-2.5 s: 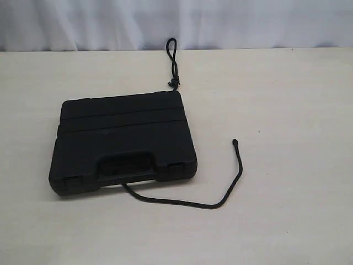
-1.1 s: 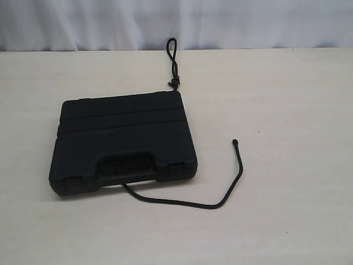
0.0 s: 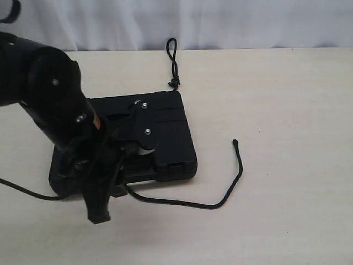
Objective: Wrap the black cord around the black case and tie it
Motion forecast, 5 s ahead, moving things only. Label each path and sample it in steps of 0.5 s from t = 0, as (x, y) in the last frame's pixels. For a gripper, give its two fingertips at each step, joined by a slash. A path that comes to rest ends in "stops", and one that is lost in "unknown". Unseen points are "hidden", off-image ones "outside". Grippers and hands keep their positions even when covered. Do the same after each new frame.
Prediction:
black plastic case: (124, 142) (124, 142) (120, 139) (110, 133) (113, 141) (115, 143) (114, 144) (111, 147) (109, 135) (109, 128) (109, 121)
black cord with knotted loop: (178, 149) (178, 149) (175, 149) (169, 150) (171, 152) (172, 152) (171, 153) (167, 158) (161, 162) stops
left gripper: (122, 187)/(125, 161) (132, 187)/(132, 164) (132, 177)/(132, 157) (118, 155)/(118, 134) (113, 174)/(115, 153) (111, 188)/(116, 164) (108, 195)/(115, 169) (96, 184)/(105, 164) (95, 141)/(101, 120) (98, 130)/(104, 110) (99, 124)/(104, 105)
right gripper: outside outside outside outside outside (277, 56)/(287, 41) (277, 56)/(288, 41) (270, 63)/(283, 46) (240, 93)/(267, 65) (190, 150)/(215, 96) (137, 151)/(158, 100)

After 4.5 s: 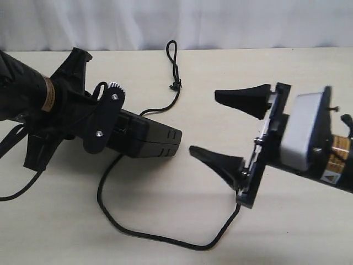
black plastic case: (109, 128) (109, 121) (110, 118) (122, 110) (142, 100) (129, 108) (143, 97) (143, 97) (140, 99) (127, 105) (115, 110)
black cord with knotted loop: (161, 163) (161, 163) (161, 163) (161, 163) (161, 163) (161, 163) (161, 163) (153, 165) (106, 138) (90, 137) (84, 142)
left gripper: (98, 130)/(104, 110) (99, 124)/(104, 105) (102, 118)/(106, 100) (88, 83)/(92, 70) (61, 29)/(67, 23) (61, 110)/(58, 83) (109, 213)/(103, 190) (99, 187)/(94, 180) (50, 134)/(49, 129) outside outside
right gripper: (190, 150)/(215, 96) (137, 151)/(158, 100) (134, 140)/(148, 102) (142, 119)/(153, 93) (157, 93)/(168, 77) (149, 105)/(163, 88) (157, 102)/(168, 84) (156, 103)/(168, 85) (153, 105)/(165, 88) (143, 110)/(156, 93) (132, 115)/(146, 98)

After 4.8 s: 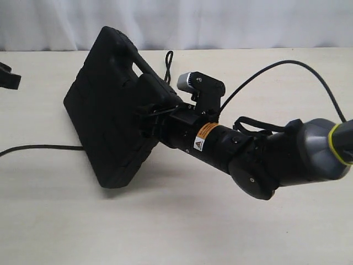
black plastic case: (119, 109) (109, 112) (108, 112) (102, 113) (94, 115) (86, 117) (81, 112) (75, 112) (67, 114) (72, 111) (81, 108)
black cord with knotted loop: (85, 141) (82, 145) (82, 145) (81, 145) (80, 146) stops
left gripper: outside (76, 128)/(69, 119) (74, 132)/(61, 116) (74, 134)/(58, 115) (75, 130)/(59, 111) (77, 123)/(62, 104) (62, 152)/(45, 124) (58, 172)/(42, 137) (61, 185)/(48, 147) (81, 181)/(65, 147) (93, 168)/(76, 142)
right gripper: (136, 113)/(149, 97) (127, 117)/(141, 99) (124, 118)/(139, 100) (117, 121)/(131, 102) (100, 126)/(116, 107) (77, 131)/(99, 113) (92, 108)/(109, 93) (95, 96)/(110, 84) (90, 92)/(105, 81) (92, 94)/(107, 83) (96, 97)/(111, 86)

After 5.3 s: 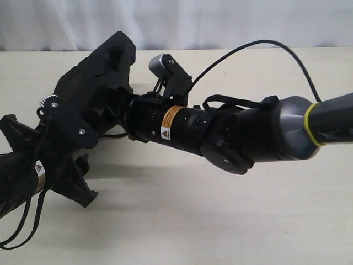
black plastic case: (87, 108) (112, 116) (131, 123) (132, 125) (132, 125) (130, 123) (122, 119) (116, 131) (120, 126) (121, 123) (118, 115)
black cord with knotted loop: (78, 148) (84, 148) (89, 148) (94, 148) (94, 148) (94, 148) (94, 148) (99, 163) (99, 163) (99, 162) (103, 157)
left gripper: (89, 157)/(74, 135) (90, 156)/(78, 132) (91, 154)/(80, 130) (90, 153)/(79, 129) (90, 153)/(79, 129) (90, 154)/(79, 129) (88, 153)/(77, 128) (85, 163)/(74, 135) (108, 179)/(97, 148) (113, 182)/(104, 152) (109, 175)/(98, 147)
right gripper: (99, 98)/(113, 87) (87, 98)/(96, 84) (97, 98)/(101, 83) (174, 99)/(175, 87) (154, 110)/(154, 88) (147, 125)/(154, 102) (141, 115)/(150, 91) (135, 91)/(142, 69) (132, 80)/(138, 55) (132, 76)/(138, 51) (134, 71)/(137, 43)

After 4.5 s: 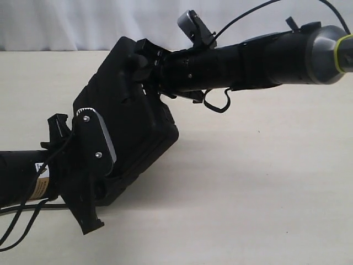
black plastic case: (121, 123) (118, 115) (114, 108) (107, 99) (99, 91) (83, 106) (85, 105) (87, 105) (90, 106) (97, 108) (109, 110)
black cord with knotted loop: (99, 162) (103, 157) (107, 153) (106, 149) (104, 145) (104, 145) (104, 145) (107, 144) (99, 145) (97, 146) (102, 143)
left gripper: (113, 182)/(104, 152) (109, 175)/(98, 147) (105, 167)/(92, 142) (96, 152)/(80, 132) (85, 135)/(66, 121) (76, 155)/(54, 141) (78, 153)/(56, 140) (79, 154)/(57, 139) (80, 154)/(59, 139) (82, 159)/(63, 139) (91, 164)/(73, 141)
right gripper: (132, 76)/(138, 51) (134, 71)/(137, 43) (135, 66)/(135, 35) (146, 51)/(144, 30) (160, 33)/(156, 26) (161, 109)/(157, 96) (156, 106)/(151, 98) (164, 129)/(161, 123) (150, 135)/(148, 128) (146, 139)/(144, 131) (148, 127)/(146, 119)

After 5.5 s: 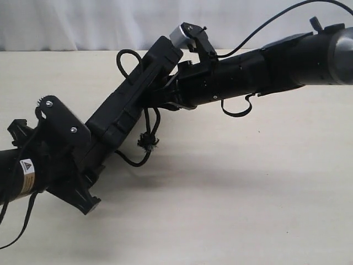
black plastic case: (121, 110) (121, 110) (121, 110) (121, 110) (121, 110) (121, 110) (124, 113) (133, 129) (128, 148) stops
black cord with knotted loop: (108, 138) (108, 138) (108, 138) (108, 138) (108, 139) (108, 139) (109, 138) (115, 133) (113, 136) stops
left gripper: (104, 167)/(85, 141) (88, 163)/(83, 118) (89, 54)/(90, 25) (101, 57)/(102, 35) (113, 59)/(113, 46) (125, 62)/(125, 56) (133, 76)/(134, 70) (135, 69)/(136, 62) (137, 72)/(137, 66) (133, 73)/(134, 67) (121, 62)/(122, 56)
right gripper: (145, 106)/(143, 99) (145, 107)/(144, 100) (146, 109)/(145, 102) (145, 110)/(144, 103) (144, 111)/(143, 104) (143, 112)/(142, 105) (150, 112)/(149, 104) (173, 123)/(173, 108) (161, 156)/(158, 142) (161, 152)/(156, 138) (161, 152)/(156, 138)

